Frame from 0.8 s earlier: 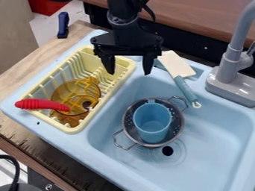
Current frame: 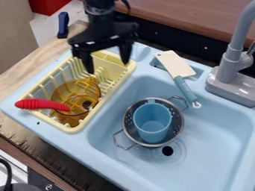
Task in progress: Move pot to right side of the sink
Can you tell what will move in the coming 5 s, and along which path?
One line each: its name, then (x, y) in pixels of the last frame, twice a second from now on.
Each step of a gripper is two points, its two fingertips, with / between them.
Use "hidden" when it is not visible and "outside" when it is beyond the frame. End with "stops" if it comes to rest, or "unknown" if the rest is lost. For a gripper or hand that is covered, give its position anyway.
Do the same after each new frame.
amber transparent pot: (75, 102) (75, 102) (75, 102) (75, 102) (75, 102) (74, 103) (71, 103) (67, 99) (67, 89) (65, 77) (78, 76)
red-handled spoon: (51, 106) (51, 106) (51, 106) (51, 106) (50, 106) (50, 106) (47, 105) (42, 101) (42, 93) (39, 82) (51, 79)
black robot gripper: (91, 73)/(125, 64) (70, 71)/(91, 55) (64, 77)/(80, 58) (63, 85)/(74, 65) (66, 89)/(75, 73) (71, 91)/(76, 82) (74, 91)/(77, 85) (75, 84)/(76, 80) (75, 73)/(76, 69) (74, 61)/(76, 57) (90, 60)/(92, 55)

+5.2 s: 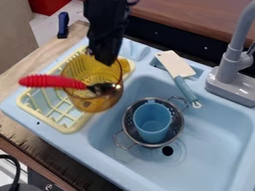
amber transparent pot: (94, 82) (122, 93) (153, 109) (179, 131) (191, 152) (192, 166) (184, 166) (187, 169) stops
red-handled spoon: (65, 84) (92, 96) (125, 113) (152, 138) (165, 160) (168, 175) (163, 175) (163, 178) stops
blue plastic cup: (152, 122) (152, 122) (152, 122) (152, 122) (152, 122) (158, 121) (150, 121) stops
black robot gripper: (107, 65)/(109, 60) (135, 74)/(137, 69) (164, 89)/(167, 83) (186, 111)/(190, 103) (199, 135)/(202, 126) (199, 155)/(203, 143) (190, 157)/(194, 146) (189, 155)/(201, 136) (181, 138)/(198, 113) (165, 116)/(189, 89) (143, 102)/(175, 83)

